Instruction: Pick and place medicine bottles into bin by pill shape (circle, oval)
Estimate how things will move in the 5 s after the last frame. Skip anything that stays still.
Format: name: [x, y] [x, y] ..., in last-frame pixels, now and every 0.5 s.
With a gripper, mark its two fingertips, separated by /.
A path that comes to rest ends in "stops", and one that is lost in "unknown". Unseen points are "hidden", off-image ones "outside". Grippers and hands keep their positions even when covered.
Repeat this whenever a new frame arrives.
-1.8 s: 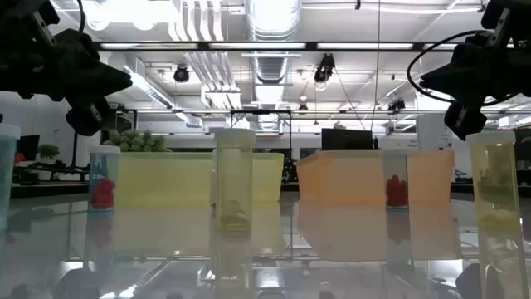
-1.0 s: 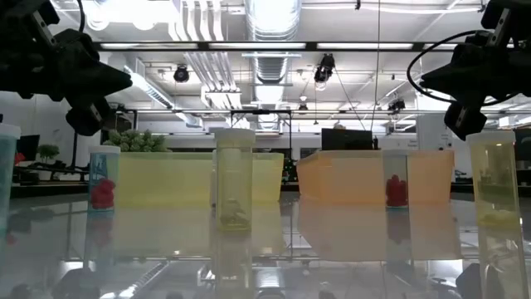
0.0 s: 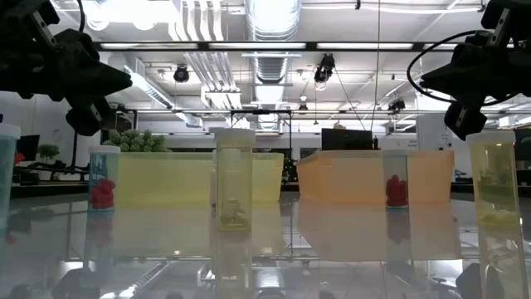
robot's left gripper: [126, 87]/[125, 86] [125, 87]/[125, 85] [125, 87]/[125, 86] [125, 87]/[125, 85] [125, 87]/[125, 86] [125, 87]/[125, 86] [126, 87]/[125, 86] [133, 53]/[132, 52] [132, 37]/[131, 36] [131, 23]/[130, 21] outside
robot's right gripper: [401, 98]/[401, 101] [401, 98]/[401, 101] [401, 98]/[401, 101] [401, 98]/[401, 101] [401, 98]/[401, 101] [401, 98]/[401, 101] [401, 98]/[401, 101] [401, 98]/[401, 101] [401, 98]/[401, 101] [390, 102]/[390, 104] [385, 80]/[386, 82]

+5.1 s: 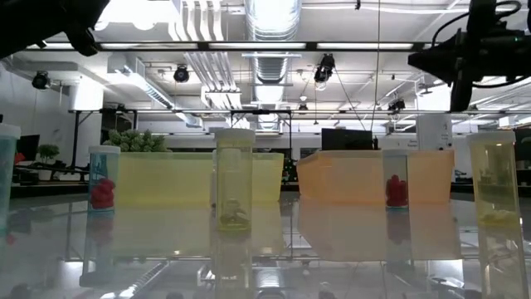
robot's left gripper: outside outside outside [127, 9]/[126, 8] [129, 12]/[129, 11] [129, 12]/[129, 11] [135, 20]/[135, 20] stops
robot's right gripper: [386, 72]/[386, 75] [389, 35]/[389, 37] [369, 26]/[369, 29] [317, 28]/[317, 30] [267, 16]/[268, 18] [243, 50]/[244, 51] [232, 77]/[234, 79] [218, 83]/[228, 91] [216, 107]/[230, 113] [215, 141]/[226, 143] [214, 154]/[224, 153]

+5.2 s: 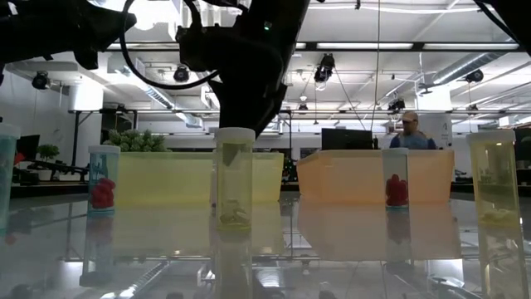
clear pill bottle with white cap: [225, 179] [225, 179] [237, 146] [260, 89] [309, 102] [326, 143] hidden hidden hidden hidden hidden
robot's right gripper: [216, 159]/[224, 157] [219, 162]/[224, 161] [226, 144]/[231, 144] [250, 76]/[255, 82] [295, 95]/[299, 98] [312, 132]/[318, 133] [312, 154]/[318, 155] [310, 160]/[317, 160] [306, 145]/[314, 146] [308, 90]/[311, 95] [339, 35]/[336, 39]

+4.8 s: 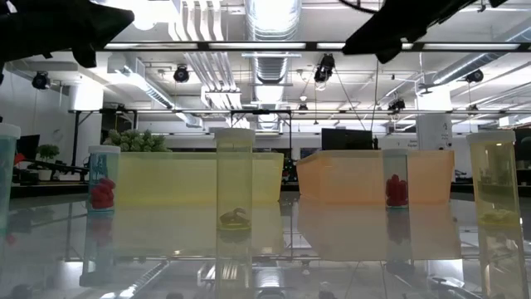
robot's left gripper: [134, 19]/[134, 18] [135, 11]/[134, 9] outside outside outside [25, 30]/[25, 27] outside [33, 103]/outside [6, 127]/outside outside outside
robot's right gripper: [329, 48]/[327, 53] [346, 28]/[344, 30] [364, 1]/[361, 2] outside outside stops

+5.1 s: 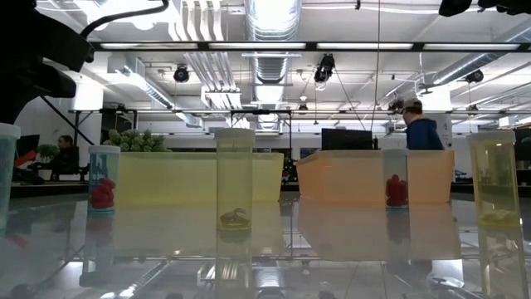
clear pill bottle with white cap: hidden hidden [119, 51] [285, 40] [355, 81] hidden hidden hidden hidden hidden hidden
robot's left gripper: outside outside [122, 34]/[116, 23] [266, 31]/[269, 23] [328, 68]/[333, 64] [337, 109]/[343, 108] [336, 111]/[338, 111] [343, 81]/[344, 81] [346, 22]/[347, 21] outside outside
robot's right gripper: outside outside outside outside [412, 2]/[408, 5] [408, 4]/[404, 7] [408, 4]/[404, 7] [407, 5]/[404, 8] [405, 10]/[402, 13] [399, 17]/[395, 21] [367, 35]/[366, 40]

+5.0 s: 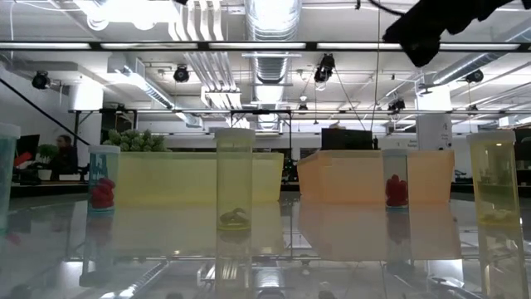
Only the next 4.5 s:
yellow pill bottle with white cap: [495, 179] [495, 179] [495, 179] [495, 179] [495, 179] [495, 179] [496, 178] [499, 176] [401, 76] [298, 57]
robot's left gripper: outside [189, 7]/[188, 7] [180, 14]/[180, 13] [182, 17]/[181, 17] [180, 14]/[180, 14] [180, 14]/[180, 14] [180, 14]/[180, 14] [180, 14]/[180, 14] [179, 13]/[179, 13] [171, 11]/[171, 11]
robot's right gripper: [367, 35]/[366, 40] [374, 46]/[374, 51] [382, 35]/[384, 41] [440, 52]/[444, 58] [438, 86]/[458, 100] [437, 132]/[463, 142] [434, 147]/[457, 155] [444, 152]/[455, 156] [378, 60]/[389, 71] [275, 45]/[283, 55]

